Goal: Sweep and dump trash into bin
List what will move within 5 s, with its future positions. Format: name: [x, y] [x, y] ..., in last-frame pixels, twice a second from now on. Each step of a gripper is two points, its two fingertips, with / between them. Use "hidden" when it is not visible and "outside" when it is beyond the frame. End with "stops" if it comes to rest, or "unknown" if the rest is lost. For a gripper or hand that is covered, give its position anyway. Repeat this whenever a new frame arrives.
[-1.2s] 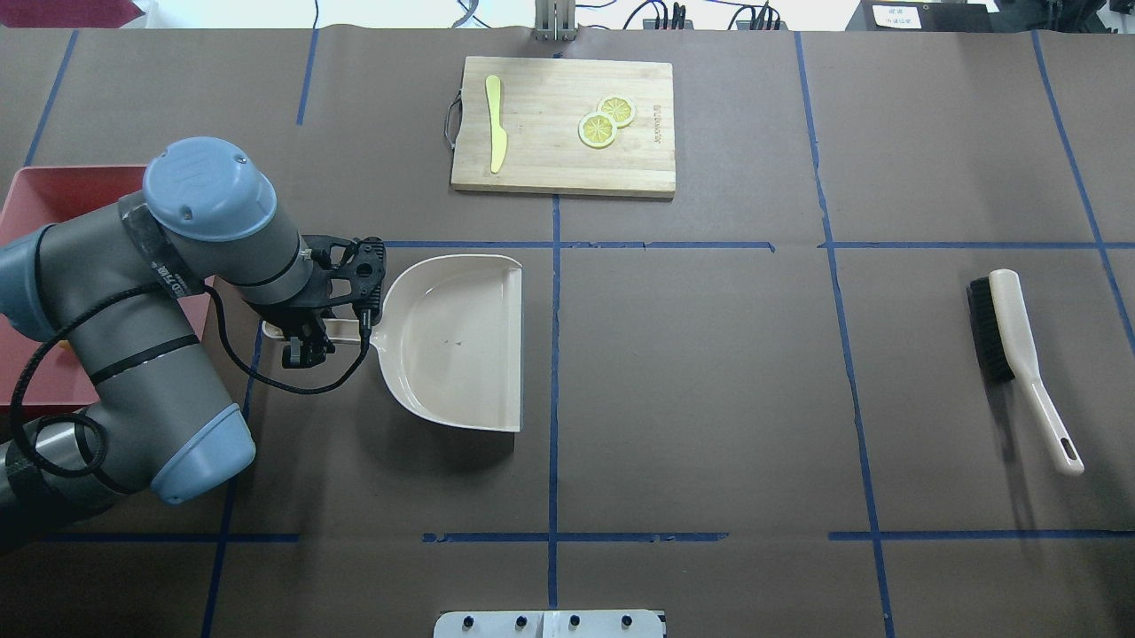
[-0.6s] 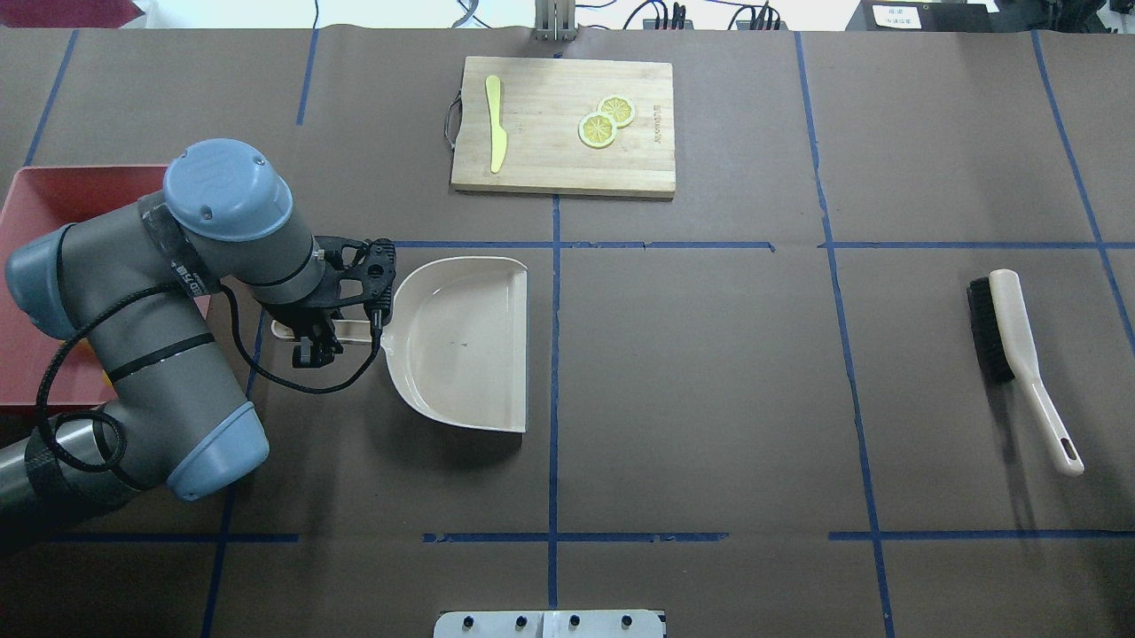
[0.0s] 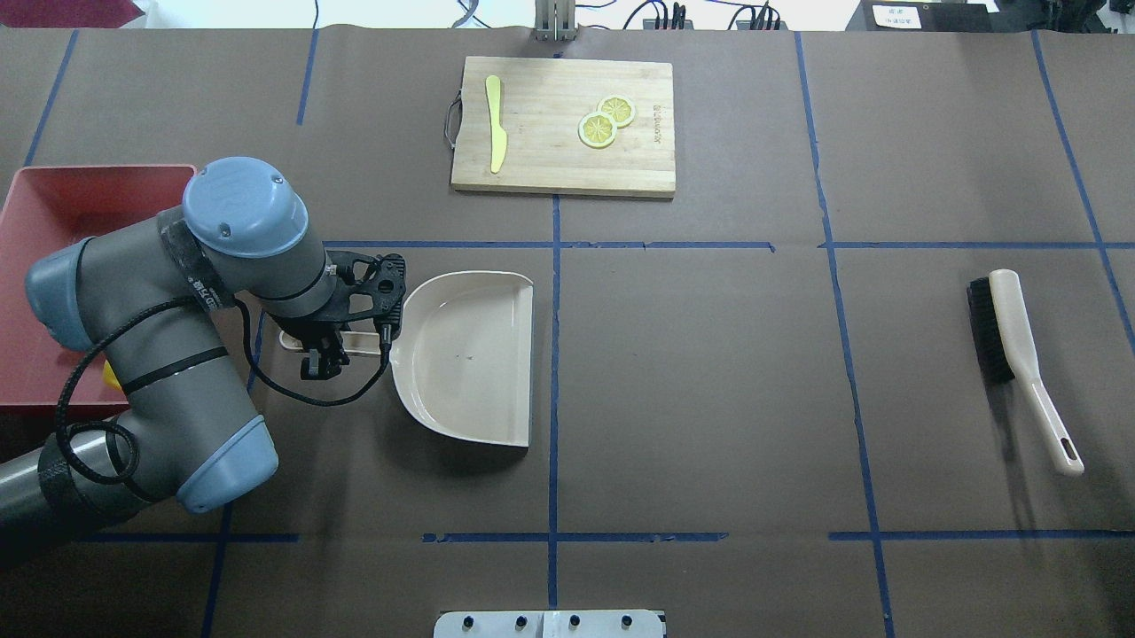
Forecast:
robot's left gripper: [343, 337]/[340, 361] [346, 339]/[343, 362] [350, 334]/[345, 369] [327, 302]/[321, 369] [260, 290]/[259, 361] [115, 221]/[136, 291] outside outside outside outside outside

